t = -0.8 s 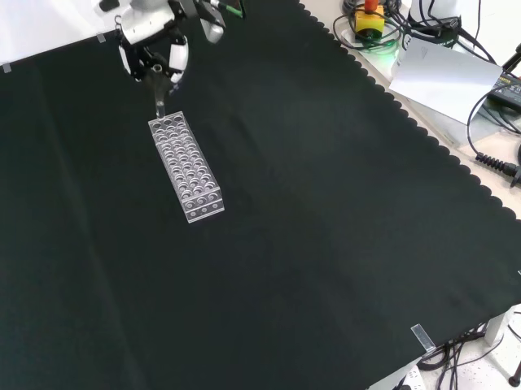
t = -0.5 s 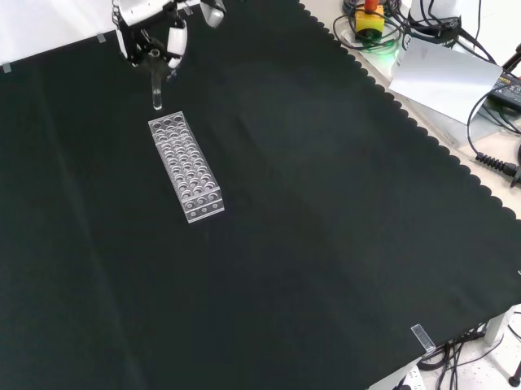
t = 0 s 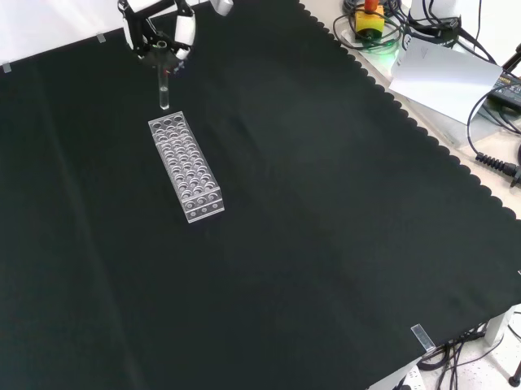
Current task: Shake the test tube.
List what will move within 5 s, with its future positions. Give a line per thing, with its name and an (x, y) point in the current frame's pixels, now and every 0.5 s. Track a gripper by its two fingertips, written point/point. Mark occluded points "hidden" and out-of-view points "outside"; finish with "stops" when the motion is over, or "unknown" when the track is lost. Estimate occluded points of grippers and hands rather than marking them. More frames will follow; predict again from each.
clear glass test tube: (163, 77) (174, 86) (174, 73) (160, 31) (158, 25) (166, 59) (172, 81) (169, 67) (158, 29) (155, 30) (156, 48)
black and white robot gripper: (154, 62)/(171, 64) (165, 70)/(182, 73) (165, 58)/(182, 61) (151, 17)/(167, 20) (149, 12)/(165, 15) (157, 45)/(173, 47) (163, 66)/(179, 68) (160, 52)/(176, 55) (149, 16)/(165, 18) (146, 17)/(162, 19) (148, 34)/(164, 37)

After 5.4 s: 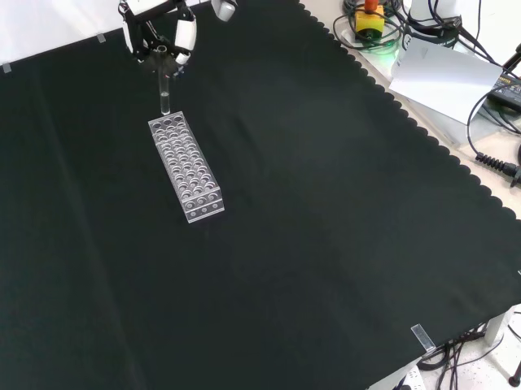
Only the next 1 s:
clear glass test tube: (164, 82) (162, 75) (156, 40)
black and white robot gripper: (155, 67)/(172, 69) (153, 60)/(170, 63) (147, 27)/(163, 30)

